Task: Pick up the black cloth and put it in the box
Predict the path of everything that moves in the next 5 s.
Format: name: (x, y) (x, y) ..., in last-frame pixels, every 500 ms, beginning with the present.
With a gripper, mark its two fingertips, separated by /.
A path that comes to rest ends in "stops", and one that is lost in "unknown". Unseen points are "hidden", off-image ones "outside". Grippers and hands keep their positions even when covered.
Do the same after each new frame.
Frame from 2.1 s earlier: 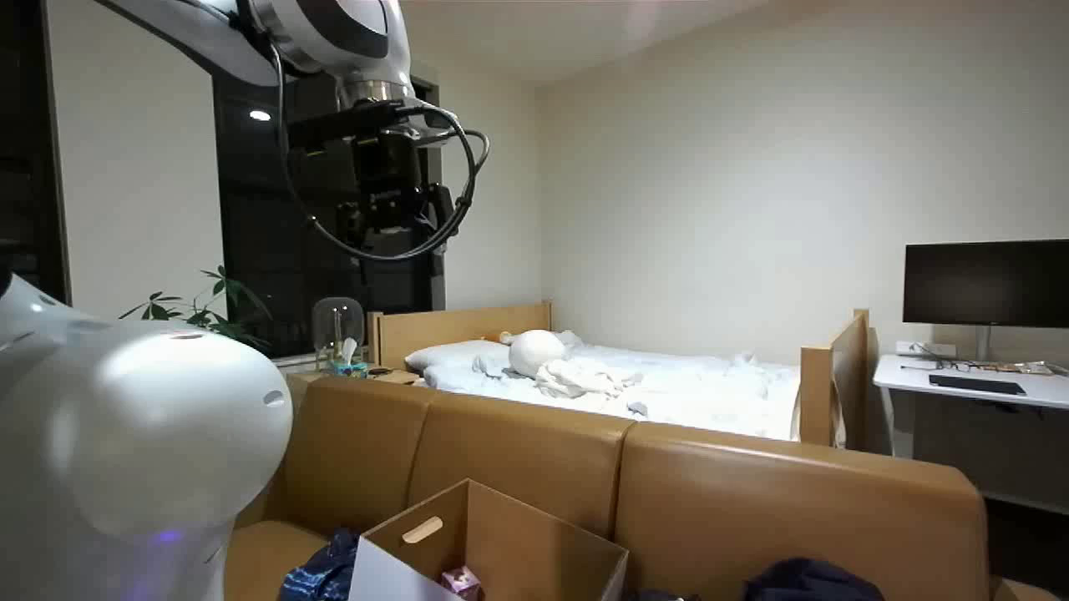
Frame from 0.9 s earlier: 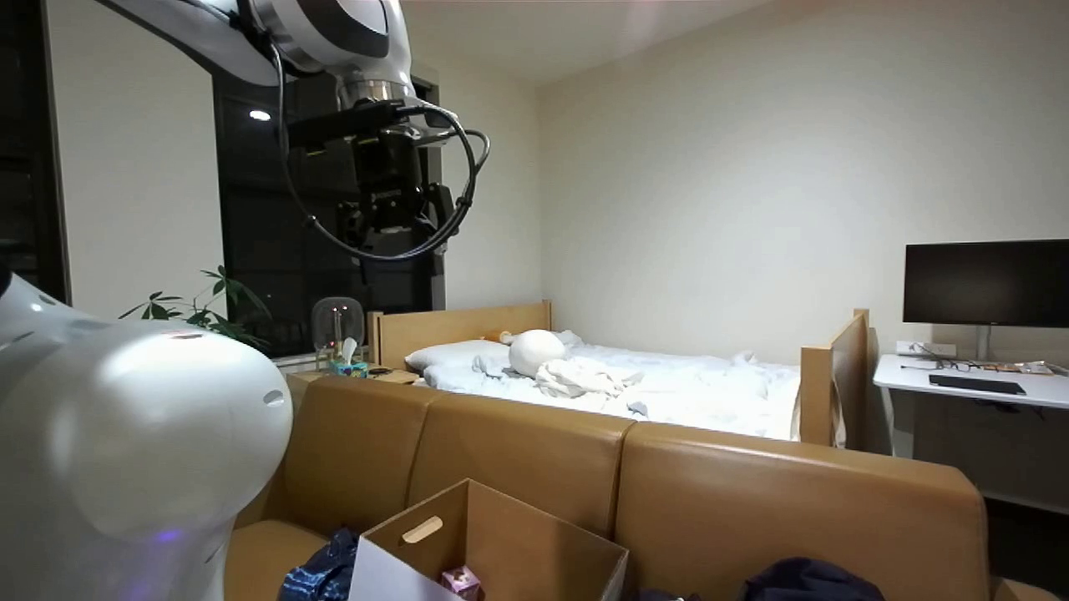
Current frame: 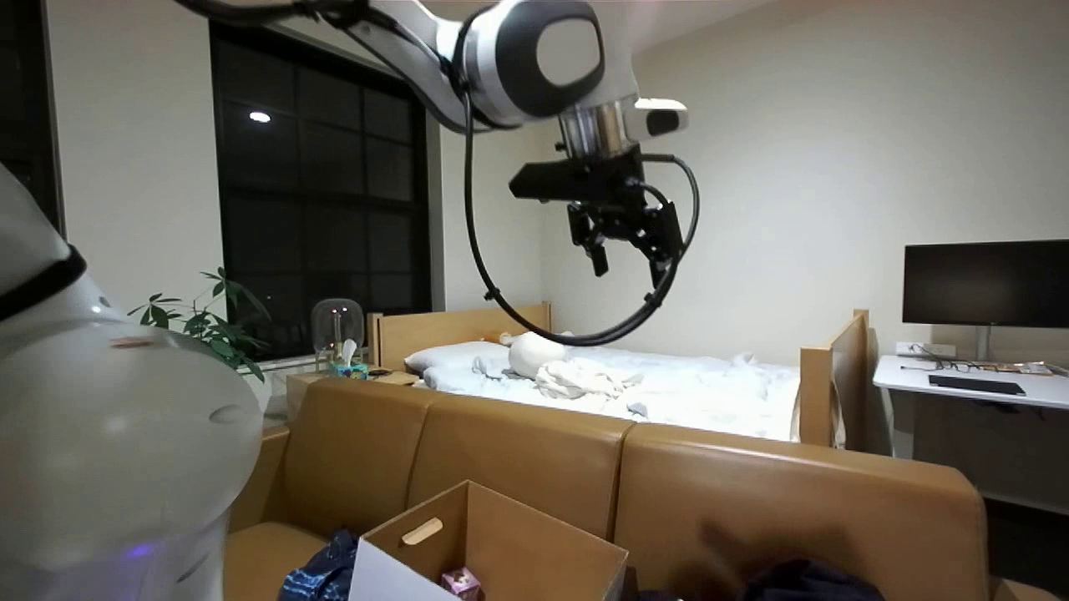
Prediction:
gripper: (656, 284)/(603, 274) (681, 339)/(637, 320) (693, 345)/(650, 324) (756, 436)/(716, 403) (757, 472)/(721, 437) (759, 487)/(729, 451) (796, 527)/(781, 487) (819, 579)/(815, 546) outside/(848, 599) outside outside

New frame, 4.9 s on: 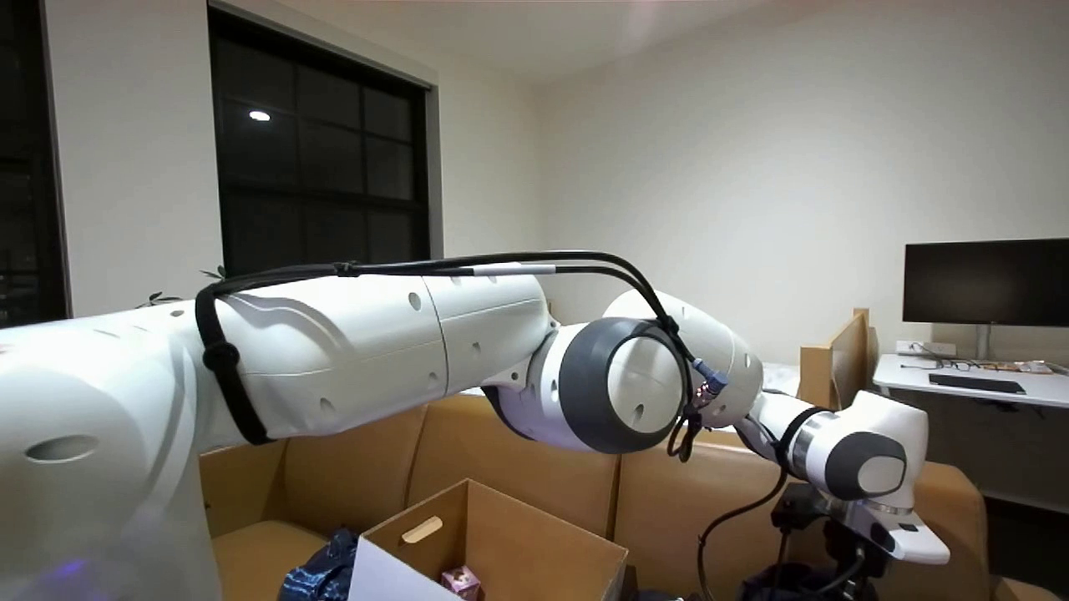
black cloth with white stripes: (792, 598) (792, 598) (792, 595) (798, 585) (811, 563) (819, 529) (825, 493) (823, 450) (809, 403) (793, 366) (767, 321)
gripper: outside outside outside (813, 560)/(813, 560) (847, 499)/(846, 498) (870, 432)/(869, 431) (868, 367)/(867, 367) (854, 294)/(853, 294) (824, 192)/(823, 192) (823, 176)/(822, 176) (791, 111)/(790, 111)

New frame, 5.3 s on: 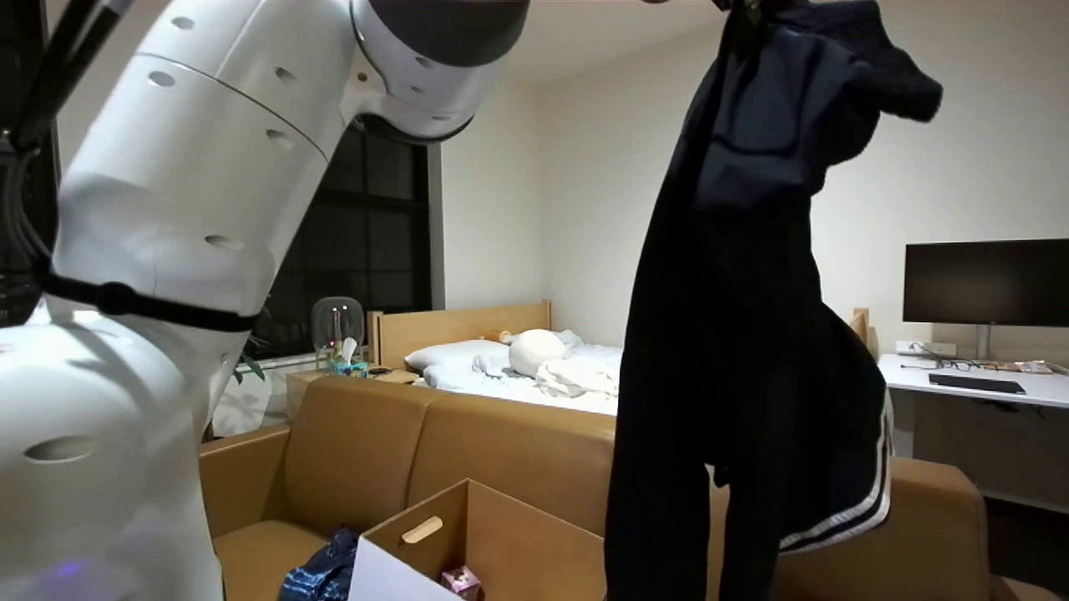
black cloth with white stripes: (753, 297) (678, 281) (610, 283) (566, 278) (519, 287) (546, 278) (584, 272) (625, 290) (591, 339) (571, 357) (553, 383)
gripper: (753, 35)/(753, 36) outside outside outside outside outside outside outside (604, 79)/(604, 79) (571, 128)/(571, 128) (551, 166)/(550, 167)

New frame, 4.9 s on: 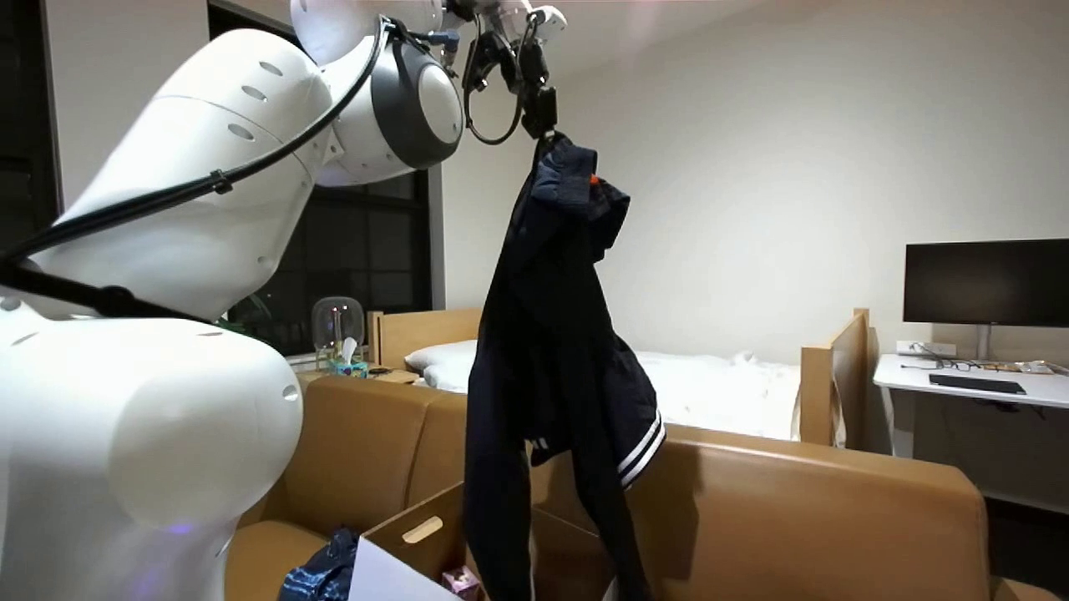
black cloth with white stripes: (556, 371) (545, 415) (550, 462) (548, 487) (527, 501) (517, 508) (524, 527) (551, 571) stops
gripper: (554, 156)/(554, 156) (561, 207)/(561, 207) (566, 302)/(565, 302) (552, 357)/(551, 357) (514, 374)/(513, 374) (492, 378)/(491, 379) (507, 371)/(489, 377) (550, 333)/(509, 350) (567, 292)/(519, 309) (581, 268)/(531, 275) (598, 241)/(554, 234)

